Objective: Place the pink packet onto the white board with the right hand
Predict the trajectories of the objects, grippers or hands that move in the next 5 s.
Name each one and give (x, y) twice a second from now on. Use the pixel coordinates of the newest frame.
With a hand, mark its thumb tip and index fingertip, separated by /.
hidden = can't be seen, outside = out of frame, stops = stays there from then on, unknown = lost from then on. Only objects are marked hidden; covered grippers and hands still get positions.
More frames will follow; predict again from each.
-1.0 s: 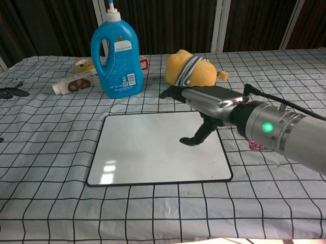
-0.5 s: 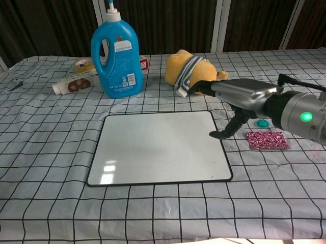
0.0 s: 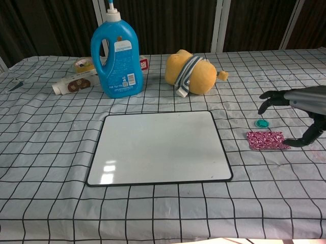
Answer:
pink patterned packet: (267, 140) (267, 140) (268, 142) (222, 131) (168, 146) stops
teal round magnet: (262, 124) (262, 124) (262, 124) (262, 124) (262, 124) (262, 124) (262, 124) (261, 123) (255, 121) (216, 126) (181, 139)
right robot hand: (284, 142)/(260, 113) (280, 154)/(259, 129) (277, 150)/(265, 133) (231, 140)/(220, 120) (188, 151)/(175, 125) (238, 129)/(224, 108) (269, 130)/(258, 115) (264, 131)/(257, 119) (256, 128)/(252, 116) (216, 133)/(213, 121) (183, 146)/(177, 132)

